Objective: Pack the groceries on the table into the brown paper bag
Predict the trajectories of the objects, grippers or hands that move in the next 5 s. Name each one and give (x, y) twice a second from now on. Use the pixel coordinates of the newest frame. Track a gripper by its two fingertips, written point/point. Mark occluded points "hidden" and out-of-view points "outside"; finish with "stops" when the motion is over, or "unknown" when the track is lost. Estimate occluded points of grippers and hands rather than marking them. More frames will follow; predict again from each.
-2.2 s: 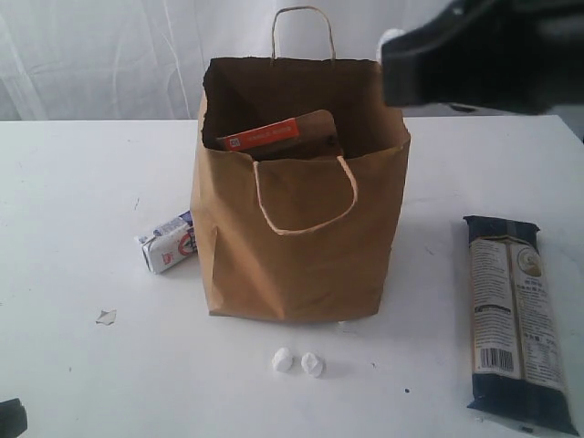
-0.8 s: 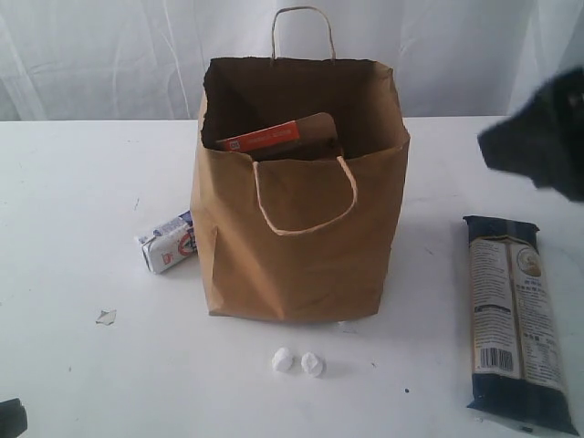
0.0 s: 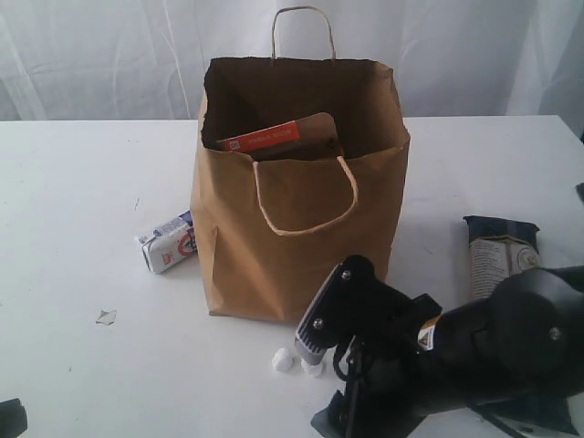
small white lump: (312, 364) (308, 367) (299, 374) (288, 382) (287, 383) hidden hidden hidden hidden (325, 310) hidden
robot's right gripper: (319, 426)/(352, 366) (290, 394)/(320, 346) (296, 400)/(313, 371) (295, 358)/(295, 358) (292, 355)/(301, 344) (275, 408)/(320, 373) (252, 393)/(303, 368) (260, 401)/(300, 382) (276, 383)/(283, 379) (314, 346)/(321, 341) (390, 33)/(398, 30)

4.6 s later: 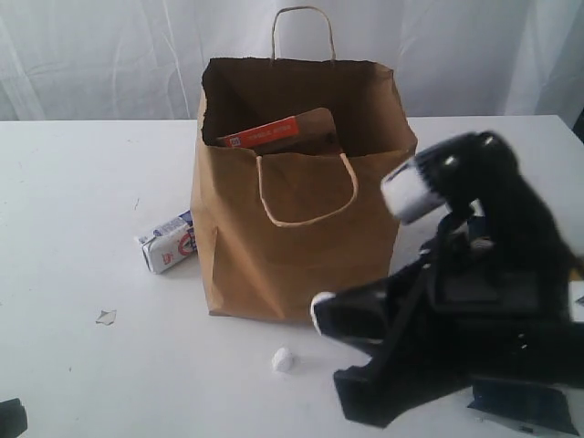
robot's right gripper: (319, 322)/(326, 318) (378, 37)/(385, 35) (352, 66)/(412, 42) (459, 255)/(518, 220) (368, 384)/(418, 348) (273, 410)/(320, 372) (248, 407)/(294, 372) (271, 387)/(313, 352) (258, 360)/(300, 327) (266, 385)/(308, 352) (277, 369)/(292, 357)

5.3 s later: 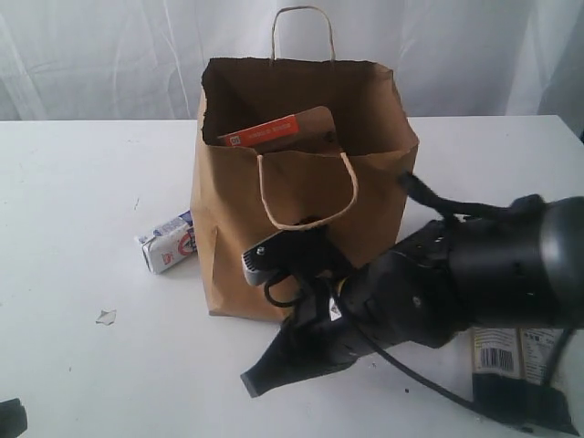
small white lump: hidden (340, 326) (383, 157) hidden hidden hidden hidden hidden hidden hidden hidden
dark blue spaghetti packet: (515, 323) (515, 323) (515, 323) (515, 323) (515, 323) (515, 323) (515, 323) (515, 323) (519, 292) (531, 214) (543, 136)
robot's right gripper: (287, 349)/(292, 346) (339, 345)/(344, 342) (392, 154)/(397, 152) (360, 70)/(368, 67) (349, 61)/(412, 37) (531, 138)/outside (512, 234)/(577, 233) (474, 246)/(554, 244) (458, 251)/(532, 247) (477, 252)/(513, 250) (536, 41)/(574, 39)

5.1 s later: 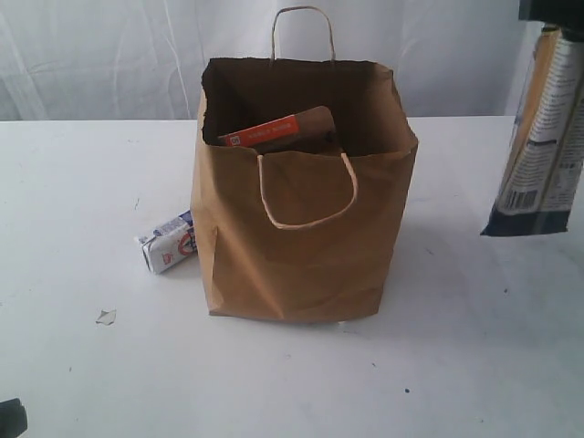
dark blue spaghetti packet: (546, 120) (494, 38) (434, 15) (394, 27) (358, 48) (331, 65) (332, 71) (338, 80) (354, 99) (345, 111) (342, 113)
robot's right gripper: outside outside outside outside outside outside outside outside outside (297, 18)/outside (296, 25)/outside

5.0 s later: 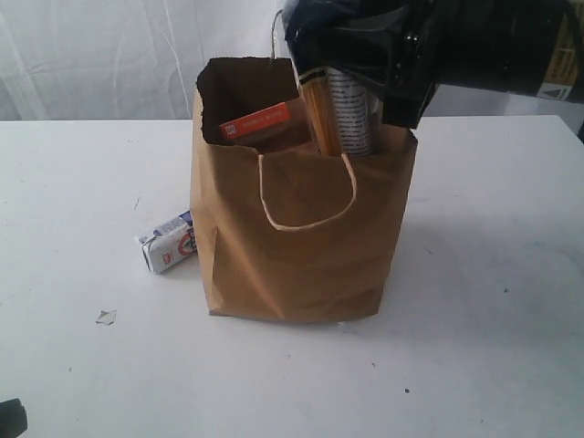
dark blue spaghetti packet: (342, 113) (348, 111) (352, 114) (331, 124) (260, 148) stops
robot's right gripper: (296, 25)/outside (305, 6)/outside (320, 9)/outside (315, 32)/outside (315, 29)/outside outside outside (491, 125)/(528, 113) outside outside outside

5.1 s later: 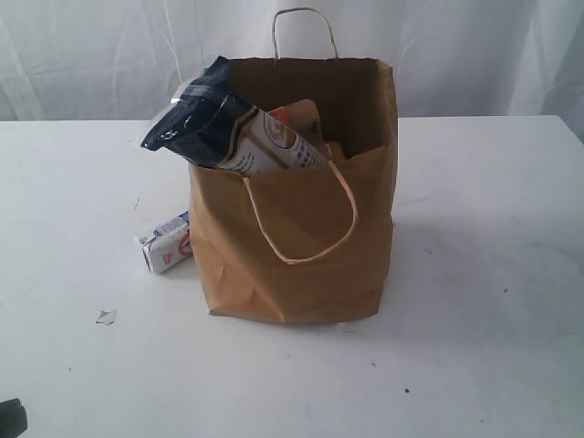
small white and blue carton: (172, 242) (172, 242) (172, 242) (172, 242) (172, 242) (172, 242) (172, 242) (172, 242) (172, 242) (173, 233) (168, 187)
robot's left gripper: outside outside outside outside outside outside outside (69, 202)/(131, 231) (119, 194)/(167, 208) (136, 205)/(177, 221) (124, 158)/(161, 171)

